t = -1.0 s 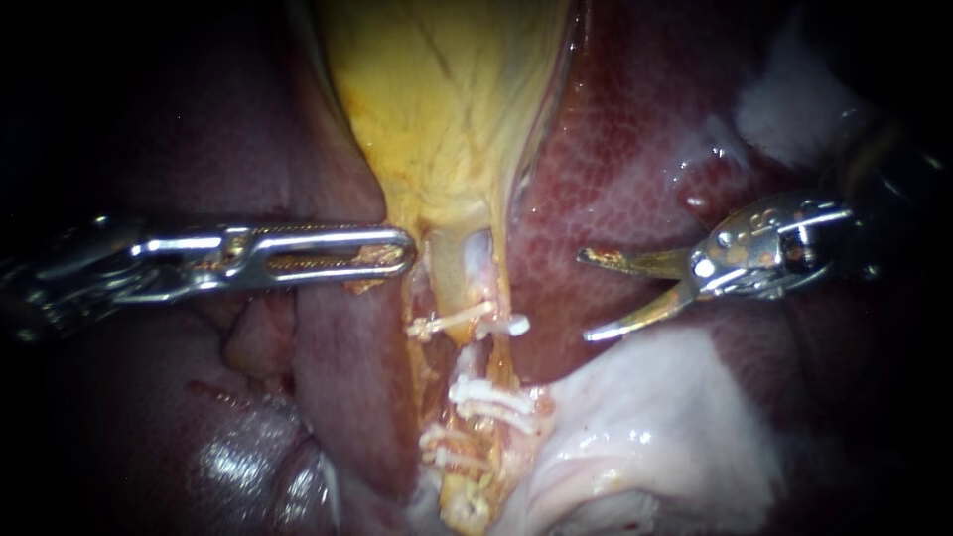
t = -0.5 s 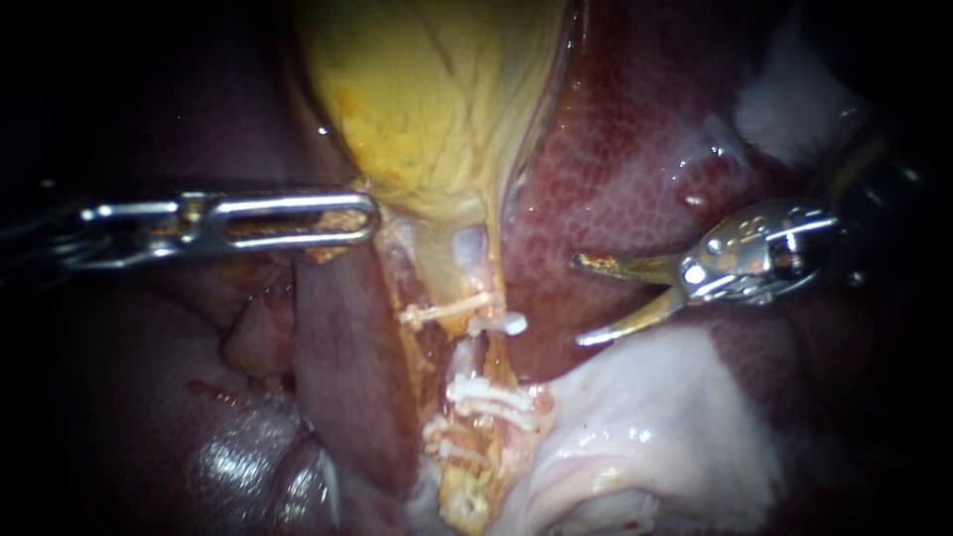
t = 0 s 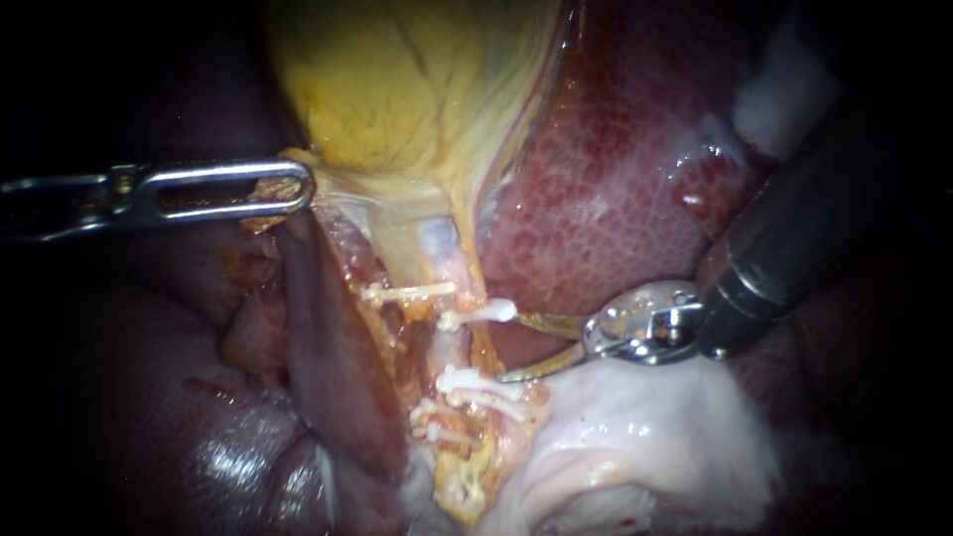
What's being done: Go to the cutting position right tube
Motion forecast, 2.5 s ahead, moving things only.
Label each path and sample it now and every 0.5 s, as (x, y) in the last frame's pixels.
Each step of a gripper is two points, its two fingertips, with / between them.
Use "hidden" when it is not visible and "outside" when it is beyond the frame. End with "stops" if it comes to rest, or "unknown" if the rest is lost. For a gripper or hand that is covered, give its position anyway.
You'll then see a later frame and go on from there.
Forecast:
right gripper: (506, 314)/(499, 378) (474, 325)/(458, 386) (461, 335)/(442, 399) (453, 337)/(435, 399) (445, 339)/(428, 399) (438, 341)/(423, 399)

